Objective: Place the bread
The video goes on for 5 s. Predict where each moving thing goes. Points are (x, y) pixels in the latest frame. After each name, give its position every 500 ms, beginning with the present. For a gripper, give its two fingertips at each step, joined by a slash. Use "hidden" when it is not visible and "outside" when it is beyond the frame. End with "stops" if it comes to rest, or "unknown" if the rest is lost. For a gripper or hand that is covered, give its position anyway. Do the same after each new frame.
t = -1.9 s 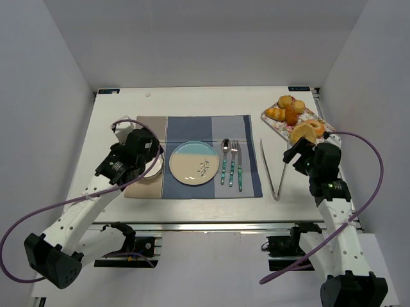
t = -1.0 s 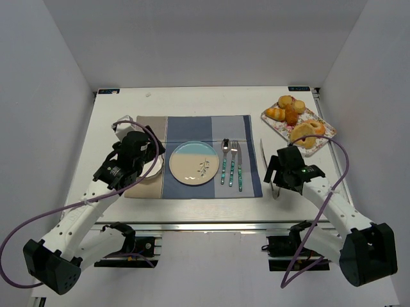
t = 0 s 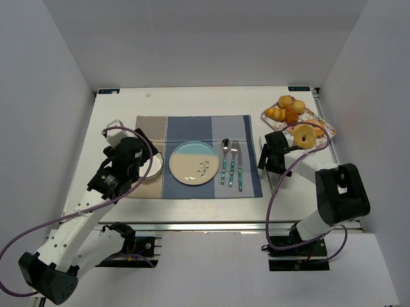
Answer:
metal tongs: (273, 165) (276, 155) (296, 137) (300, 135) (301, 137) (292, 134) (237, 145) (205, 172) (211, 162) (206, 170) (208, 165)
pale yellow bagel: (304, 136) (304, 136) hidden hidden hidden (285, 115) (215, 128) (179, 161) (189, 148) (190, 156) (188, 159)
robot's left gripper: (130, 153)/(150, 142) (131, 153)/(151, 142) (139, 155)/(158, 145) (140, 155)/(160, 146) (141, 154)/(161, 145) (142, 154)/(161, 145) (143, 156)/(162, 147) (138, 164)/(156, 151) stops
robot's right gripper: (265, 168)/(282, 173) (272, 164)/(279, 166) (283, 145)/(291, 147) (289, 147)/(302, 152) (290, 145)/(301, 150) (297, 139)/(303, 142) (236, 147)/(241, 145) (207, 177)/(210, 174) (212, 167)/(215, 164) (208, 177)/(216, 171) (207, 174)/(217, 167)

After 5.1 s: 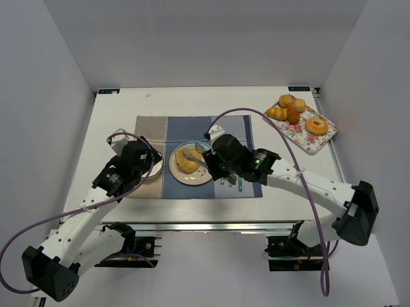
metal tongs: (209, 164) (277, 126) (305, 127) (304, 124) (304, 123) (305, 121) (304, 115) (243, 137) (225, 169) (221, 170) (234, 160)
flat orange-brown bread piece: (293, 114) hidden (293, 114) (292, 112) (292, 112) (295, 106) (298, 93) (226, 113) (206, 151) (199, 159) (199, 159)
robot's left gripper: (138, 165)/(156, 153) (138, 165)/(155, 152) (144, 159)/(162, 148) (147, 156)/(165, 146) (148, 156)/(166, 146) (149, 155)/(167, 145) (145, 156)/(163, 146) (133, 165)/(151, 151) (131, 170)/(148, 156) stops
robot's right gripper: (209, 170)/(219, 164) (275, 130)/(284, 131) (297, 135)/(305, 137) (296, 129)/(310, 129) (299, 130)/(312, 129) (301, 128)/(305, 127) (305, 119)/(309, 119) (240, 143)/(244, 142) (224, 177)/(228, 174) (220, 177)/(232, 171) (231, 167)/(240, 163)

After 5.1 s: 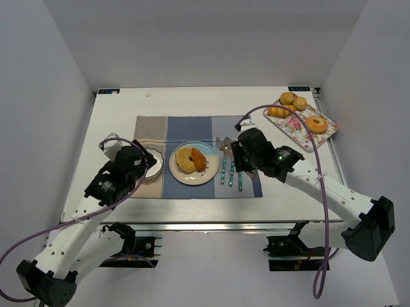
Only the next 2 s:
metal tongs: (237, 157) (266, 147) (277, 156) (277, 168) (278, 171)
robot's left gripper: (134, 169)/(151, 155) (142, 166)/(160, 154) (145, 164)/(162, 152) (144, 165)/(162, 153) (140, 165)/(158, 154)
robot's right gripper: (235, 163)/(244, 160) (270, 145)/(278, 145) (271, 165)/(285, 165) (269, 173)/(288, 176) (276, 145)/(297, 150)

